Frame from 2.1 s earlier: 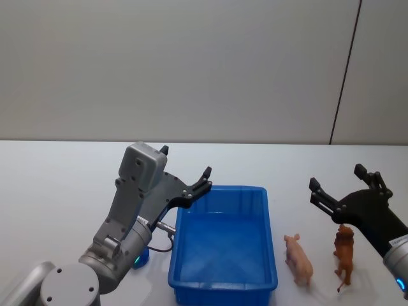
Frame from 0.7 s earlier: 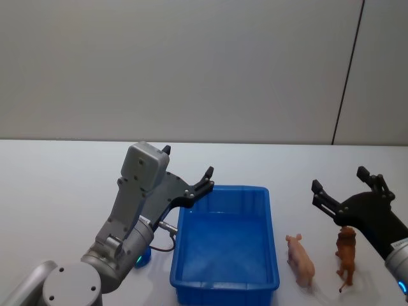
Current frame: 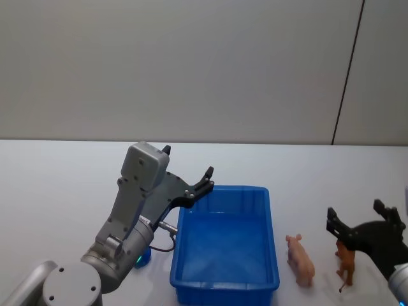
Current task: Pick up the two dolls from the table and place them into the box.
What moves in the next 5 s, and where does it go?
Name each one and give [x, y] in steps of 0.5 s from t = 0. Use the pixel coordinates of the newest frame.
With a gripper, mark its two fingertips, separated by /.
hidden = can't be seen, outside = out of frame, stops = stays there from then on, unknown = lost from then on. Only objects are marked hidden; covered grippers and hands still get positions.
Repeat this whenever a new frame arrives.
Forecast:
brown toy lion: [344, 253] [344, 253] [344, 253] [343, 253] [337, 245] [327, 228] [290, 215] [246, 223] [219, 244] stops
robot's right gripper: [333, 197]/[377, 189] [340, 221]/[382, 214] [336, 237]/[377, 233] [331, 243]/[362, 239] [335, 242]/[350, 240] [326, 224]/[339, 221] [291, 205]/[304, 201] [242, 207]/[258, 199] [225, 213]/[256, 197] [247, 207]/[283, 192] [276, 212]/[315, 200]

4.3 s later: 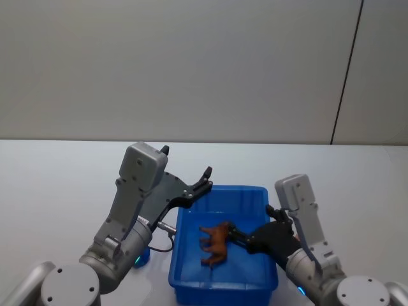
brown toy lion: [217, 243] [217, 243] [217, 243] [217, 243] [217, 243] [217, 243] [215, 242] [211, 242] [208, 241] stops
pink toy pig: [298, 259] [298, 259] [298, 259] [298, 259] [296, 255] [295, 238] [284, 229] [267, 231] [249, 233] stops
robot's right gripper: [235, 210]/[270, 194] [267, 208]/[305, 195] [284, 221]/[323, 210] [282, 241]/[319, 229] [285, 248]/[306, 241] [290, 233]/[304, 228] [280, 208]/[294, 202] [243, 211]/[267, 199] [238, 217]/[274, 200] [267, 211]/[305, 198] [283, 208]/[323, 196]

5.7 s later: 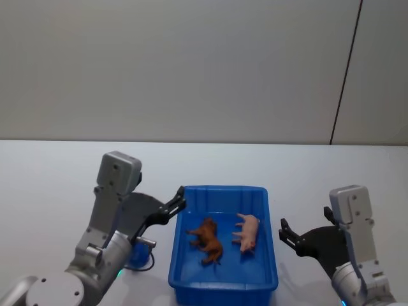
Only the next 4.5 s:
round blue toy: [137, 254] [137, 254] [137, 254] [137, 254] [137, 254] [138, 248] [141, 234] [164, 209] [193, 198] [221, 238]
robot's left gripper: [145, 155]/[185, 169] [126, 180]/[166, 190] [118, 201]/[156, 210] [118, 214]/[154, 222] [129, 222]/[150, 226] [135, 227]/[145, 229] [141, 205]/[148, 207] [163, 177]/[167, 179] [196, 173]/[200, 175] [219, 174]/[236, 186]

